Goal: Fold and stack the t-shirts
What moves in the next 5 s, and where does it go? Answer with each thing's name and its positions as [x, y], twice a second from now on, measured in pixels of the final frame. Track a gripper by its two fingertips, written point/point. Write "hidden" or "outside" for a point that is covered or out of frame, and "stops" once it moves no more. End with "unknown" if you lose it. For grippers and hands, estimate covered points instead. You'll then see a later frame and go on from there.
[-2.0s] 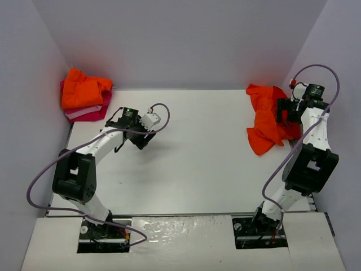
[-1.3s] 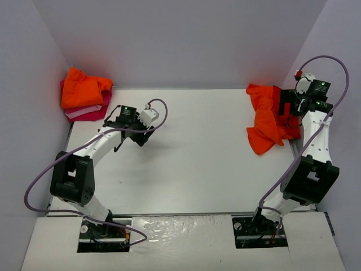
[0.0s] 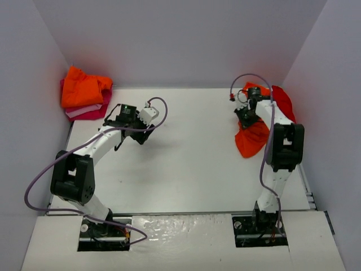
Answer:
orange t-shirt: [257, 123] [191, 133] [180, 159] [178, 164] [178, 164] [174, 159] [161, 146] [153, 144] stops
robot's left gripper: [139, 131]/[147, 139] [137, 130]/[146, 137] [137, 130]/[146, 137] [161, 141]/[166, 152] [165, 153]/[167, 161] [162, 150]/[162, 151] [145, 125]/[146, 126] [135, 130]/[136, 132] [153, 118]/[157, 127] [164, 130]/[164, 138] [165, 131]/[165, 139]
robot's right gripper: [242, 128]/[243, 128] [216, 125]/[226, 104] [222, 152]/[231, 137] [226, 150]/[238, 137] [230, 149]/[243, 137] [223, 158]/[235, 145] [209, 168]/[218, 154] [207, 155]/[217, 140] [210, 143]/[222, 128] [225, 146]/[239, 134] [225, 145]/[239, 133]

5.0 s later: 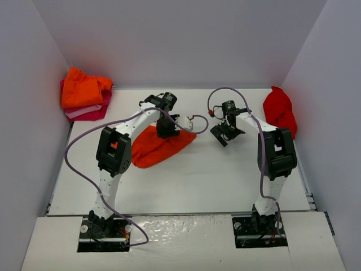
orange t-shirt: [153, 146] [152, 146] [151, 146] [151, 146] [151, 146] [146, 129] [148, 136] [141, 130] [133, 123] [140, 112] [129, 120]
robot's left gripper: [165, 131]/[165, 139] [166, 138]/[165, 144] [166, 143]/[166, 144] [165, 144]/[164, 147] [163, 145]/[163, 146] [133, 87]/[134, 88] [133, 103]/[134, 104] [120, 77]/[121, 78] [108, 69]/[110, 70] [97, 68]/[99, 69] [96, 68]/[97, 69]
robot's right gripper: [225, 145]/[239, 133] [226, 146]/[240, 134] [226, 146]/[240, 134] [226, 146]/[240, 134] [226, 147]/[240, 134] [209, 144]/[220, 130] [176, 140]/[185, 122] [156, 147]/[164, 128] [150, 142]/[159, 124] [190, 120]/[201, 106] [202, 101]/[216, 87]

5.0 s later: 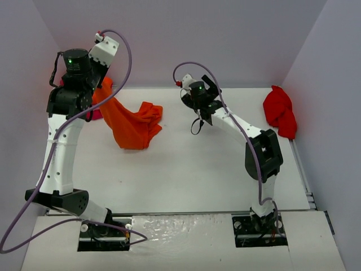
orange t-shirt: [129, 120] [128, 127] [126, 135] [140, 142] [158, 150] [160, 151] stops
robot's left gripper: [96, 68]/[97, 69] [106, 88]/[107, 89] [110, 105]/[111, 106] [110, 111]/[112, 112] [109, 114]/[111, 115] stops
robot's right gripper: [201, 102]/[215, 88] [178, 118]/[185, 105] [161, 119]/[165, 112] [157, 131]/[159, 125] [201, 176]/[200, 166] [191, 136]/[190, 118] [171, 149]/[169, 136] [171, 151]/[169, 138] [205, 136]/[208, 124] [201, 138]/[203, 126] [201, 144]/[203, 132]

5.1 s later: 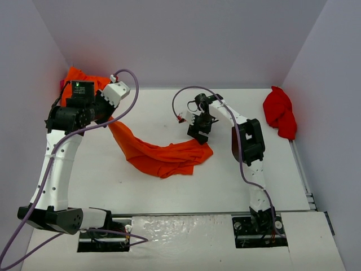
orange t-shirt: [160, 152] [160, 131] [160, 84] [159, 93] [164, 117] [174, 136] [177, 152] stops
robot's left gripper: [111, 114]/[112, 115] [102, 106]/[104, 107] [71, 58]/[73, 59] [67, 65]/[69, 65] [46, 100]/[48, 101] [89, 74]/[91, 75] [129, 88]/[130, 89] [130, 89]/[131, 90] [132, 89]/[133, 90] stops
robot's right gripper: [200, 145]/[202, 133] [202, 139]/[202, 138] [249, 56]/[250, 54] [255, 79]/[257, 77] [255, 112]/[256, 110] [256, 106]/[257, 104] [231, 126]/[232, 125] [227, 121]/[233, 111] [230, 120]/[235, 109] [223, 126]/[226, 117] [222, 123]/[224, 117]

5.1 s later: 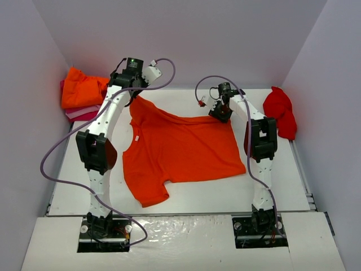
orange t-shirt: [175, 150] [175, 150] [175, 150] [174, 136] [167, 99] [161, 117] [177, 154] [186, 156] [183, 141] stops
robot's left gripper: [132, 90]/[133, 91] [132, 90]/[133, 91] [132, 92]/[133, 93] [129, 88]/[129, 89] [81, 59]/[83, 60] [57, 106]/[60, 107] [124, 76]/[125, 78] [137, 99]/[137, 100] [128, 88]/[128, 89] [133, 85]/[133, 87] [135, 104]/[136, 106]
robot's right gripper: [223, 122]/[225, 117] [225, 121]/[226, 118] [225, 121]/[226, 120] [230, 111]/[231, 110] [265, 62]/[266, 61] [275, 78]/[277, 77] [255, 87]/[256, 86] [232, 102]/[232, 101] [232, 97]/[232, 96] [232, 99]/[233, 98] [235, 105]/[236, 104]

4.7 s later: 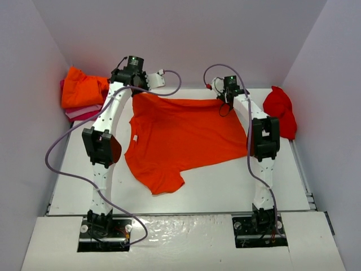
orange t-shirt: [182, 138] [182, 142] [182, 147] [182, 149] [182, 149] [182, 149] [184, 146] [185, 143] [187, 141] [188, 140] [191, 141]
robot's left gripper: [135, 90]/[135, 91] [136, 107]/[136, 109] [136, 112]/[136, 113] [140, 117]/[141, 129] [138, 114]/[138, 115] [141, 117]/[141, 117] [132, 126]/[133, 127] [118, 122]/[119, 122] [116, 110]/[117, 111] [145, 113]/[146, 115] [150, 149]/[150, 150]
robot's right gripper: [233, 101]/[234, 100] [238, 105]/[238, 104] [240, 114]/[240, 113] [240, 139]/[241, 132] [231, 112]/[232, 111] [221, 118]/[222, 118] [227, 115]/[227, 115] [235, 113]/[236, 113] [234, 111]/[243, 103] [245, 98]/[246, 97] [249, 139]/[250, 138]

